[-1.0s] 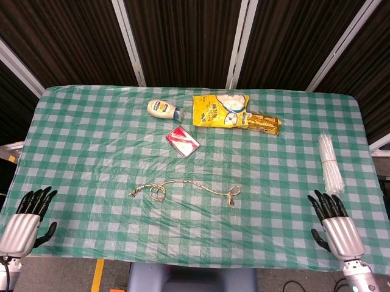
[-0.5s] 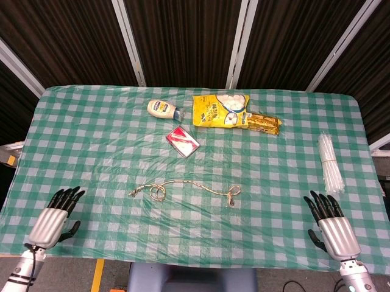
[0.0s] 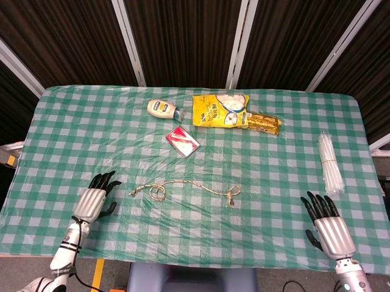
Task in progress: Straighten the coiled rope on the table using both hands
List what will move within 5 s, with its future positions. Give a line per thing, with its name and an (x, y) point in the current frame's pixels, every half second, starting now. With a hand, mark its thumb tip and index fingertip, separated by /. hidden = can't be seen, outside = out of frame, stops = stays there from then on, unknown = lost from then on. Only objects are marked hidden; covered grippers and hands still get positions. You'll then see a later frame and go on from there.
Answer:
beige braided rope: (185, 186) (185, 186) (185, 186) (185, 186) (184, 186) (184, 186) (183, 187) (182, 187) (182, 187) (180, 186) (176, 186)
left robot hand: (115, 203)/(121, 183) (129, 194)/(133, 181) (135, 195)/(139, 185) (135, 194)/(137, 190) (134, 194)/(135, 191) (131, 195)/(132, 192) (129, 195)/(130, 192) (129, 195)/(130, 192) (129, 195)/(129, 192) (122, 191)/(123, 188) (107, 181)/(108, 178)
right robot hand: (307, 230)/(301, 197) (308, 229)/(302, 196) (308, 229)/(302, 196) (307, 229)/(301, 196) (292, 226)/(283, 197) (247, 212)/(237, 197) (226, 201)/(221, 195) (223, 198)/(219, 194) (223, 197)/(220, 193) (229, 195)/(227, 190) (243, 190)/(241, 184)

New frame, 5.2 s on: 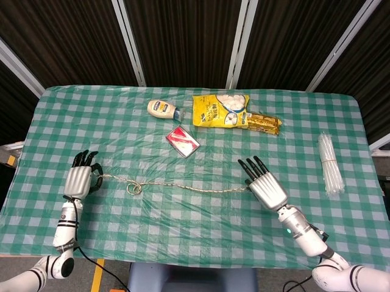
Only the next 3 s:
beige braided rope: (174, 186) (174, 180) (181, 180) (187, 178) (189, 179) stops
left robot hand: (101, 178)/(102, 174) (87, 173)/(88, 170) (82, 172)/(83, 169) (78, 172)/(79, 169) (79, 174)/(79, 171) (80, 176)/(78, 159) (82, 179)/(78, 153)
right robot hand: (249, 189)/(246, 182) (271, 182)/(270, 176) (286, 177)/(287, 171) (297, 175)/(298, 169) (298, 177)/(299, 171) (297, 181)/(297, 173) (304, 190)/(298, 167)

